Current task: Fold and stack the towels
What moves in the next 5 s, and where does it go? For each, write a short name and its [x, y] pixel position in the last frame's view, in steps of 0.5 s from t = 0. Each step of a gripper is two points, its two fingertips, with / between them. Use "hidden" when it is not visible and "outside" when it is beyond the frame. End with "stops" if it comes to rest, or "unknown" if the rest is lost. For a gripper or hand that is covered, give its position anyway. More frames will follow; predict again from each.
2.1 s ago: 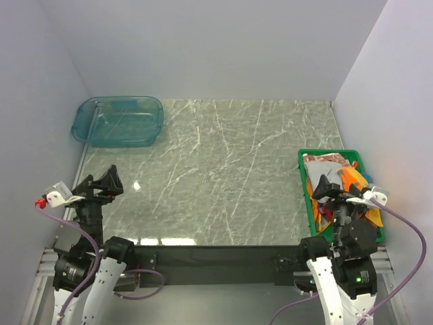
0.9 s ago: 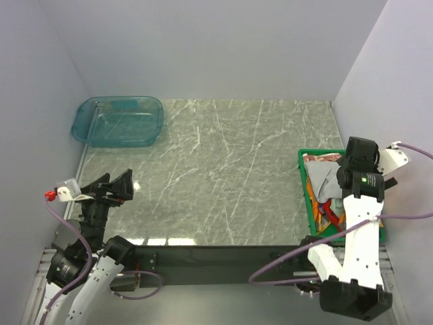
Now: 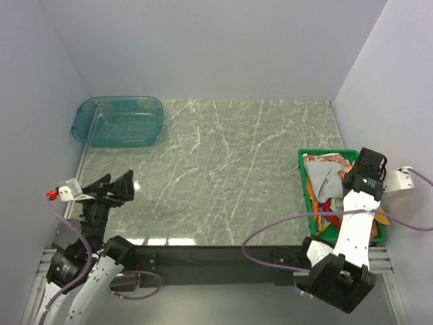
orange and grey Happy towel: [361, 196] [356, 169] [291, 121] [224, 137] [217, 173] [216, 181] [216, 181] [216, 182] [215, 183] [207, 187] [195, 192]
robot's left gripper: [110, 174]/[131, 169] [110, 174]/[131, 169] [111, 174]/[132, 170] [113, 174]/[134, 170] [137, 168]/[159, 164] [196, 152]/[215, 149] [223, 153]/[236, 153] [225, 157]/[232, 157] [225, 155]/[225, 155] [187, 168]/[187, 168] [160, 196]/[160, 196]
robot's right gripper: [362, 187]/[362, 187] [358, 131]/[358, 131] [296, 40]/[296, 40] [226, 168]/[228, 168] [223, 183]/[239, 179] [238, 185]/[250, 187] [241, 193]/[252, 195] [238, 196]/[249, 198] [236, 198]/[247, 200] [238, 191]/[249, 192] [218, 188]/[229, 186]

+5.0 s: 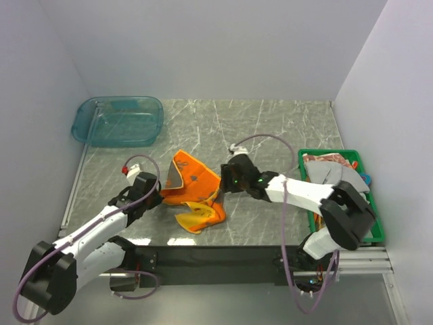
orange and grey Happy towel: [195, 192] [194, 193] [208, 192] [208, 190] [208, 190] [208, 190] [209, 189] [211, 176] [212, 173] stops
robot's left gripper: [160, 196]/[160, 196] [158, 192]/[158, 192] [172, 177]/[172, 177] [160, 172]/[174, 160] [175, 172]/[189, 166] [185, 176]/[196, 169] [198, 159]/[198, 159] [195, 137]/[197, 134] [187, 136]/[201, 124] [166, 173]/[185, 165] [150, 190]/[170, 181]
robot's right gripper: [220, 186]/[231, 184] [221, 194]/[224, 194] [259, 197]/[265, 199] [239, 171]/[252, 170] [217, 155]/[222, 154] [218, 164]/[222, 163] [226, 166]/[230, 166] [239, 155]/[244, 156] [238, 148]/[249, 149] [203, 189]/[215, 183] [193, 188]/[197, 185]

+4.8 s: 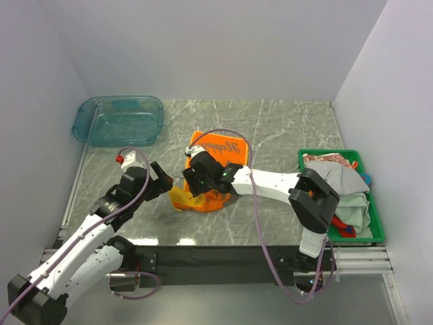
orange and grey Happy towel: [212, 173] [213, 173] [216, 178] [217, 181] [218, 182] [218, 175] [217, 173] [217, 173] [217, 174] [217, 176] [217, 182]
robot's left gripper: [152, 188]/[171, 179] [149, 191]/[169, 181] [154, 192]/[173, 183] [170, 184]/[188, 178] [188, 171]/[199, 167] [188, 157]/[200, 152] [201, 168]/[220, 167] [207, 186]/[219, 189] [210, 194]/[211, 194] [191, 218]/[194, 218] [186, 225]/[188, 225]
robot's right gripper: [190, 191]/[202, 184] [201, 189]/[201, 189] [230, 220]/[230, 220] [238, 218]/[247, 215] [237, 183]/[242, 183] [235, 162]/[241, 163] [246, 168]/[260, 170] [255, 184]/[270, 186] [255, 188]/[269, 189] [248, 196]/[262, 196] [232, 199]/[246, 196]

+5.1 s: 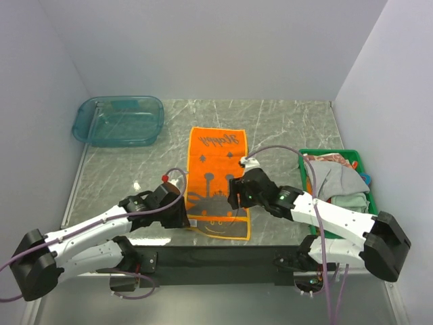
orange and grey Happy towel: [217, 183] [217, 183] [216, 183] [214, 195] [213, 202] stops
robot's left gripper: [183, 225]/[190, 225] [182, 206]/[200, 204] [196, 169]/[212, 167] [191, 191]/[206, 188] [179, 172]/[196, 167] [176, 148]/[189, 145] [175, 148]/[189, 145] [175, 150]/[189, 147] [176, 149]/[189, 146] [181, 147]/[188, 146] [184, 146]/[187, 146]
robot's right gripper: [229, 200]/[243, 196] [237, 197]/[249, 196] [231, 173]/[242, 172] [230, 192]/[241, 191] [234, 162]/[245, 160] [236, 148]/[243, 147] [229, 141]/[236, 140] [230, 142]/[236, 142] [230, 143]/[237, 143] [231, 145]/[238, 145] [231, 146]/[239, 146]

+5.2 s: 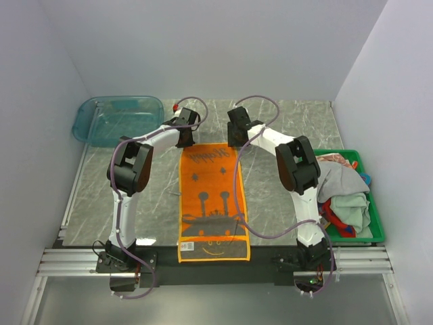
orange and grey Happy towel: [213, 202] [213, 202] [212, 202] [212, 202] [213, 195] [213, 179] [214, 162] [215, 164] [215, 177] stops
robot's left gripper: [184, 146]/[187, 146] [184, 146]/[187, 146] [184, 146]/[187, 145] [186, 145]/[186, 145] [186, 132]/[186, 132] [186, 109]/[186, 109] [185, 101]/[185, 101] [185, 117]/[186, 117] [185, 154]/[185, 154] [189, 177]/[189, 177] [188, 187]/[188, 187]
robot's right gripper: [231, 145]/[238, 145] [230, 145]/[237, 145] [229, 144]/[234, 143] [230, 144]/[230, 144] [234, 131]/[234, 131] [236, 106]/[236, 106] [236, 97]/[236, 97] [242, 113]/[242, 113] [242, 148]/[242, 148] [246, 166]/[246, 166] [243, 182]/[243, 182]

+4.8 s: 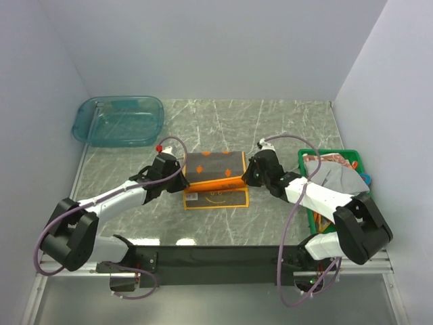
robot's left gripper: [187, 184]/[188, 184] [188, 189]/[188, 189] [187, 183]/[188, 183] [188, 189]/[188, 189] [178, 200]/[187, 198] [179, 191]/[191, 188] [186, 203]/[189, 202] [175, 208]/[185, 206] [193, 151]/[199, 148] [194, 157]/[199, 154] [184, 145]/[198, 141]
robot's right gripper: [244, 177]/[244, 177] [244, 183]/[244, 183] [245, 179]/[245, 179] [245, 182]/[245, 182] [247, 190]/[250, 191] [242, 179]/[249, 179] [245, 200]/[248, 201] [241, 198]/[250, 198] [225, 146]/[232, 148] [233, 154]/[239, 157] [239, 139]/[246, 140]

